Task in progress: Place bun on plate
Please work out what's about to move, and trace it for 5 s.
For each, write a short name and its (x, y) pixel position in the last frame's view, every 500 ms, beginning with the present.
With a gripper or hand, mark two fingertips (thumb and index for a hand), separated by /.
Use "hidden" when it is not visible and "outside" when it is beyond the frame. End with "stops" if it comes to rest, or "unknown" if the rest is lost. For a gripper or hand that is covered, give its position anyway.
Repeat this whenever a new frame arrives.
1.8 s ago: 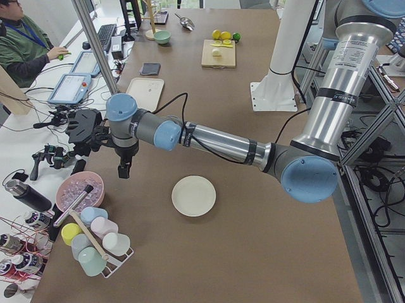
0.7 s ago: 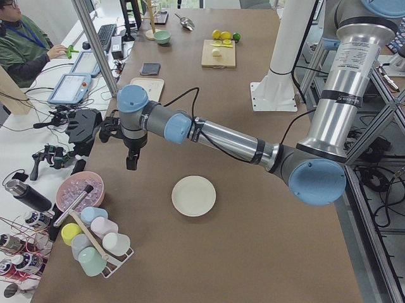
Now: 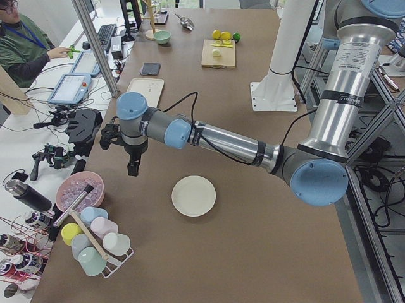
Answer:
round cream plate: (194, 196) (194, 196) (194, 196) (194, 196) (194, 196) (194, 196) (194, 196) (193, 195) (189, 188) (183, 178) (167, 149)
person's hand: (66, 49)/(72, 51) (70, 47)/(75, 49) (73, 46)/(78, 48) (75, 45)/(81, 48) (75, 46)/(81, 49) (75, 47)/(81, 50) (75, 47)/(81, 50) (74, 47)/(80, 50) (64, 47)/(68, 51) (58, 46)/(61, 51) (72, 44)/(76, 47)
robot's left gripper: (136, 176)/(141, 156) (148, 193)/(153, 173) (162, 211)/(169, 191) (169, 226)/(178, 207) (173, 223)/(182, 205) (177, 218)/(187, 202) (181, 219)/(190, 204) (182, 215)/(188, 205) (184, 209)/(184, 208) (173, 194)/(173, 193) (157, 169)/(158, 168)

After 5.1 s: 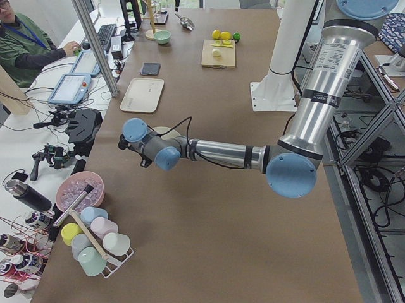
round cream plate: (163, 142) (172, 107) (181, 94) (190, 94) (199, 94) stops
robot's left gripper: (154, 160)/(155, 159) (160, 121)/(160, 120) (179, 102)/(179, 101) (193, 100)/(193, 99) (198, 103)/(199, 100) (191, 104)/(194, 92) (165, 104)/(168, 91) (157, 111)/(161, 97) (157, 112)/(161, 98) (157, 109)/(161, 95) (153, 112)/(157, 98)
robot's right gripper: (178, 11)/(178, 6) (178, 12)/(179, 6) (178, 12)/(179, 6) (179, 12)/(179, 6) (179, 12)/(179, 7) (178, 14)/(178, 8) (183, 26)/(182, 20) (193, 34)/(193, 29) (203, 40)/(202, 35) (209, 48)/(209, 42) (214, 54)/(213, 48)

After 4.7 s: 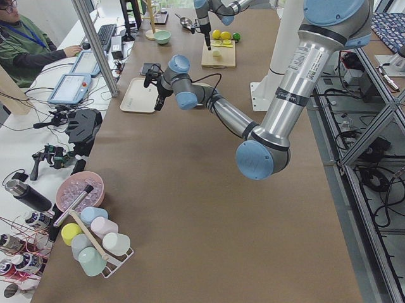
small pale bun: (216, 52) (216, 52) (216, 52) (216, 52) (215, 52) (211, 49) (197, 44) (191, 49) (194, 63) (198, 77) (199, 83)
robot's left gripper: (155, 110)/(160, 96) (152, 113)/(156, 99) (151, 115)/(155, 101) (151, 116)/(154, 103) (149, 117)/(153, 104) (150, 117)/(153, 103) (153, 114)/(157, 100) (156, 110)/(161, 97) (157, 110)/(161, 97) (157, 112)/(161, 99) (155, 116)/(160, 103)
robot's right gripper: (211, 51)/(211, 45) (214, 55)/(214, 48) (214, 55)/(214, 48) (216, 56)/(215, 49) (217, 55)/(216, 53) (211, 51)/(211, 50) (197, 46)/(196, 46) (190, 54)/(189, 53) (190, 67)/(190, 66) (197, 80)/(196, 79) (200, 87)/(199, 86)

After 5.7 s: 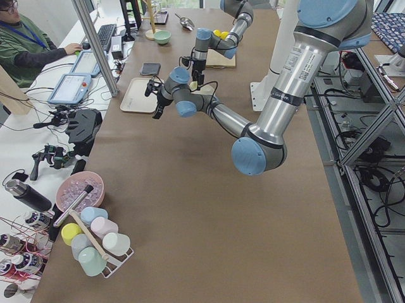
small pale bun: (194, 86) (193, 89) (192, 93) stops
robot's left gripper: (154, 118)/(158, 105) (153, 120)/(157, 107) (149, 122)/(153, 109) (137, 134)/(143, 119) (126, 148)/(131, 132) (117, 164)/(122, 146) (111, 175)/(116, 155) (112, 189)/(116, 167) (115, 199)/(117, 177) (115, 204)/(116, 181) (116, 204)/(118, 180)
robot's right gripper: (198, 91)/(194, 86) (197, 90)/(193, 85) (190, 80)/(187, 76) (175, 60)/(174, 56) (166, 40)/(165, 35) (167, 24)/(165, 18) (172, 14)/(170, 8) (176, 8)/(175, 2) stops

